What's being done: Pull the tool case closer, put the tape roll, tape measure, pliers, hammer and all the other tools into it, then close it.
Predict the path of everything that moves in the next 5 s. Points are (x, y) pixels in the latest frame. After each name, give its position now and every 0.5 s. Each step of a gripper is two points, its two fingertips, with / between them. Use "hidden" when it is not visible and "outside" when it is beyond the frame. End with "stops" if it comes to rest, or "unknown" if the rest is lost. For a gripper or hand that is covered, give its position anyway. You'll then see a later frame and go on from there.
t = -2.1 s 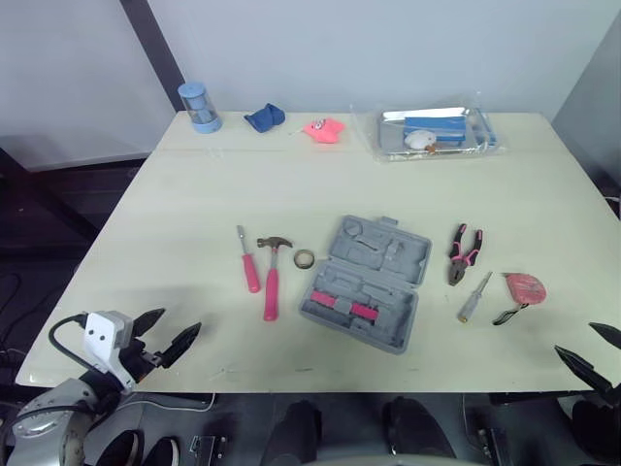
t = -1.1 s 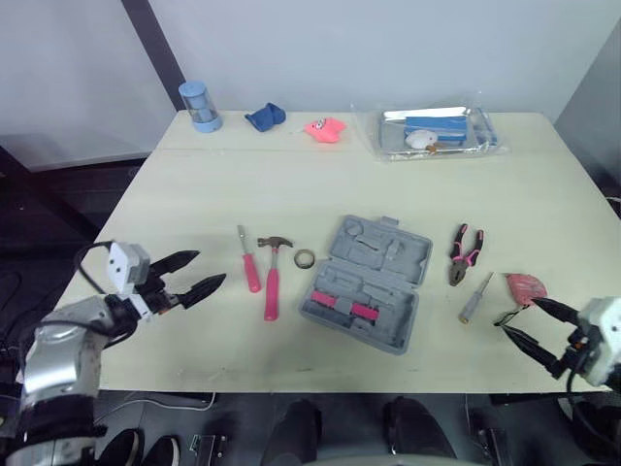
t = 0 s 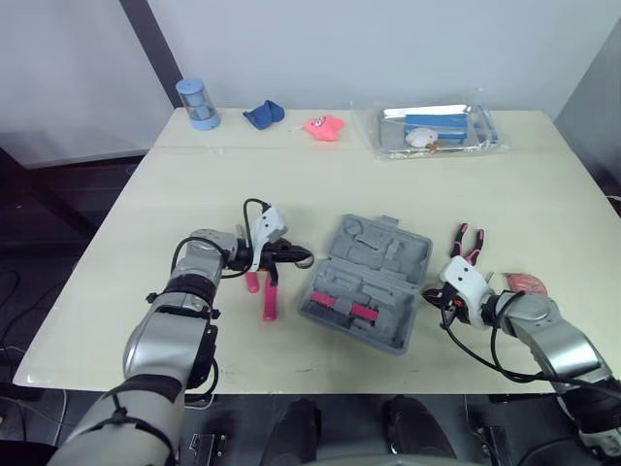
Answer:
grey plastic tool case: (367, 284) (367, 284) (367, 285) (366, 286) (364, 292) (360, 306) (358, 316) (361, 327) (364, 342) (365, 348) (364, 348)
left gripper: (311, 252)/(313, 255) (320, 255)/(322, 258) (325, 256)/(327, 259) (328, 260)/(330, 263) (324, 270)/(326, 273) (319, 283)/(321, 286) (315, 296)/(316, 299) (315, 310)/(316, 313) (313, 330)/(314, 332) (312, 338)/(313, 340) (312, 335)/(313, 337)
right gripper: (423, 292)/(421, 295) (414, 287)/(412, 290) (412, 287)/(411, 289) (412, 288)/(411, 290) (412, 292)/(411, 294) (409, 305)/(408, 307) (408, 313)/(407, 315) (410, 322)/(409, 325) (412, 333)/(411, 336) stops

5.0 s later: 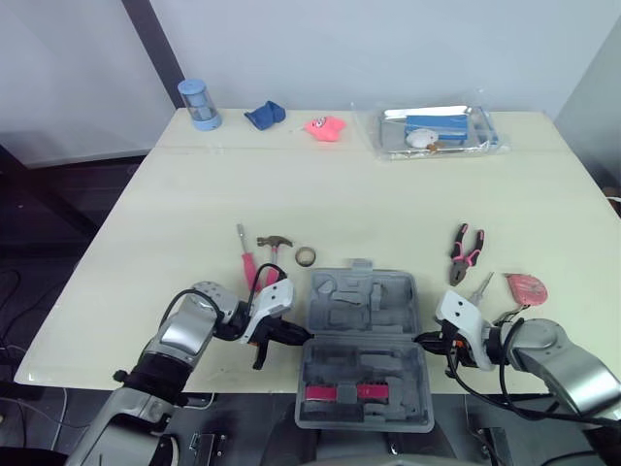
left gripper: (312, 335)/(313, 337) (312, 335)/(313, 338) (304, 336)/(305, 339) (253, 310)/(255, 313) (177, 304)/(201, 318) (183, 291)/(211, 313) (211, 275)/(236, 303) (253, 258)/(264, 292) (281, 260)/(282, 289) (299, 255)/(291, 285) (305, 257)/(297, 277)
right gripper: (413, 338)/(412, 341) (424, 338)/(423, 341) (436, 334)/(435, 337) (506, 321)/(504, 323) (588, 336)/(558, 349) (579, 321)/(546, 343) (548, 296)/(519, 326) (497, 281)/(479, 323) (483, 275)/(469, 320) (479, 268)/(467, 316) (479, 262)/(465, 311)

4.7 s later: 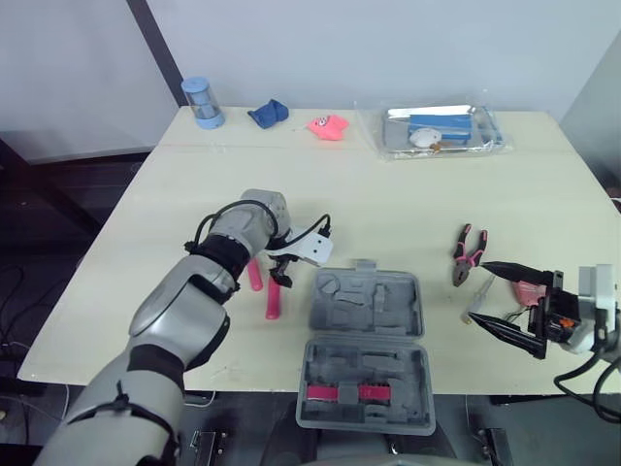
small black tape roll: hidden (308, 256) (300, 253) (325, 263) (332, 273) (327, 283) (330, 283) stops
left gripper: (303, 253)/(292, 285) (307, 260)/(301, 272) (298, 256)/(297, 262) (325, 267)/(324, 275) (334, 278)/(332, 286) (330, 289)/(328, 297) (334, 289)/(331, 297) (342, 277)/(335, 297) (349, 262)/(341, 293) (344, 269)/(344, 277) (343, 274)/(343, 281)
right gripper: (479, 264)/(467, 313) (479, 261)/(464, 310) (475, 262)/(461, 311) (472, 265)/(460, 315) (472, 269)/(461, 319) (474, 273)/(464, 324) (476, 273)/(466, 324) (477, 274)/(467, 325) (478, 276)/(467, 327) (478, 280)/(464, 329) (475, 279)/(459, 328)

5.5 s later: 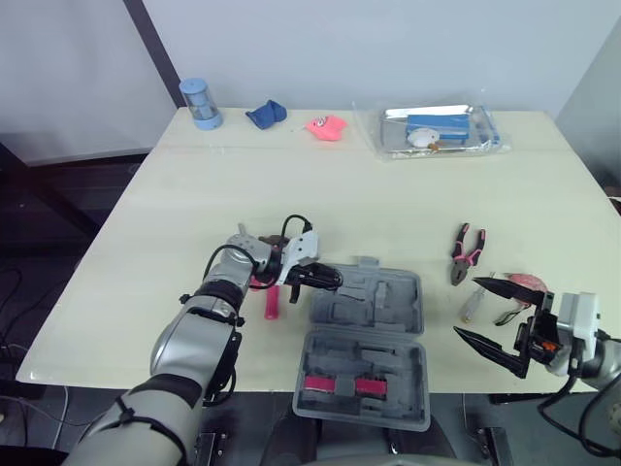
pink tape measure: (526, 288) (526, 288) (526, 288) (526, 288) (526, 288) (526, 288) (526, 288) (526, 289) (500, 320) (492, 334) (491, 336)
left gripper: (343, 279)/(342, 284) (281, 281)/(283, 287) (219, 289)/(228, 297) (180, 320)/(209, 342) (239, 291)/(255, 331) (293, 271)/(296, 326) (314, 279)/(309, 340) (319, 278)/(314, 341) (323, 282)/(316, 348) (325, 287)/(315, 356) (320, 288)/(309, 356)
right gripper: (472, 279)/(453, 327) (513, 288)/(488, 325) (556, 302)/(525, 328) (593, 336)/(560, 354) (566, 325)/(530, 327) (539, 313)/(505, 304) (523, 308)/(503, 304) (518, 310)/(512, 314) (493, 342)/(488, 345) (482, 361)/(472, 369) (505, 342)/(484, 374)

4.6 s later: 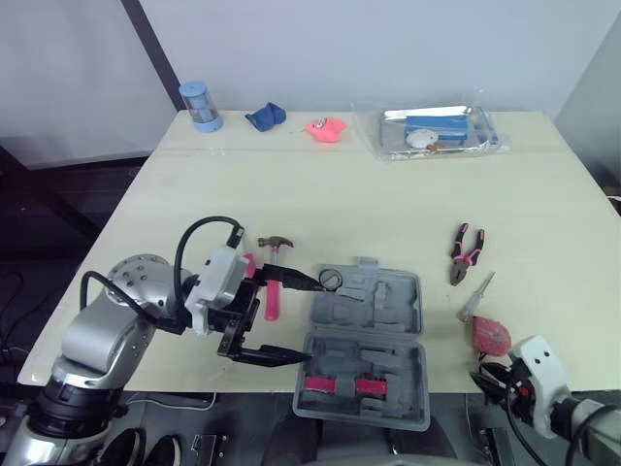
pink tape measure: (491, 336) (491, 336) (491, 336) (491, 336) (493, 336) (490, 327) (465, 299) (428, 292) (409, 290) (402, 288) (402, 287)
left gripper: (325, 288)/(314, 357) (319, 288)/(308, 355) (319, 284)/(308, 351) (320, 283)/(309, 351) (322, 283)/(311, 351) (322, 283)/(312, 352) (309, 277)/(305, 338) (290, 268)/(294, 322) (285, 268)/(291, 320) stops
right gripper: (481, 364)/(470, 373) (510, 337)/(488, 374) (502, 317)/(495, 361) (492, 318)/(487, 361) (489, 319)/(486, 358) (488, 310)/(486, 345) (464, 282)/(463, 318) (428, 278)/(427, 308) (407, 278)/(407, 305) (404, 271)/(404, 311) (406, 264)/(404, 291)

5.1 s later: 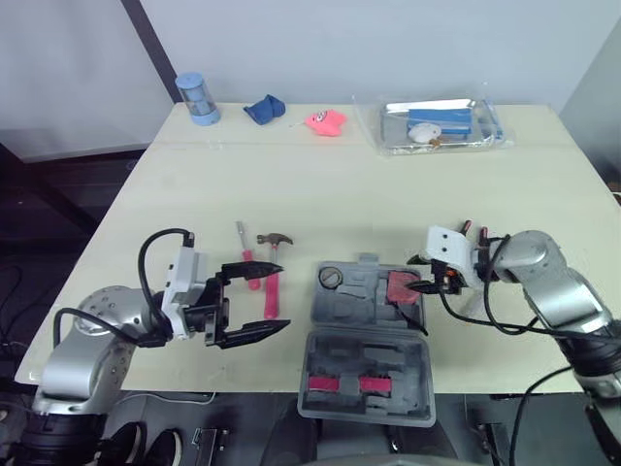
left gripper: (284, 268)/(292, 321) (288, 265)/(294, 317) (288, 265)/(294, 318) (273, 265)/(284, 313) (253, 265)/(270, 306) (189, 292)/(217, 315) (184, 291)/(213, 312) (224, 265)/(248, 298) (270, 252)/(283, 299) (292, 248)/(299, 302) (295, 245)/(302, 299)
right gripper: (407, 262)/(405, 285) (404, 270)/(398, 287) (404, 276)/(399, 291) (410, 274)/(403, 290) (417, 271)/(408, 288) (519, 304)/(492, 317) (549, 303)/(512, 315) (514, 275)/(475, 286) (481, 255)/(447, 267) (468, 251)/(441, 261) (468, 253)/(447, 259)

